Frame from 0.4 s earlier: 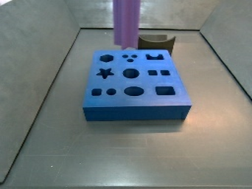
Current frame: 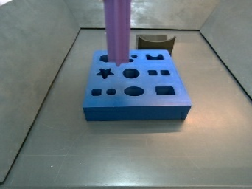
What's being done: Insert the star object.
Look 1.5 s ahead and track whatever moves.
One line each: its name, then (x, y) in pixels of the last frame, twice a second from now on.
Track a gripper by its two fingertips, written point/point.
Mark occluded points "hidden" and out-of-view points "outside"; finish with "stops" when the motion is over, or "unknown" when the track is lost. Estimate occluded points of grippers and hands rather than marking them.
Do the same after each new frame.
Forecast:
purple star peg: (118, 30) (109, 36) (104, 42) (99, 48)
blue block with shaped holes: (136, 84) (136, 84) (136, 84) (131, 85)
robot gripper: (105, 9)/(131, 7) (96, 22)/(121, 20) (91, 30)/(115, 28) (86, 39)/(110, 36)

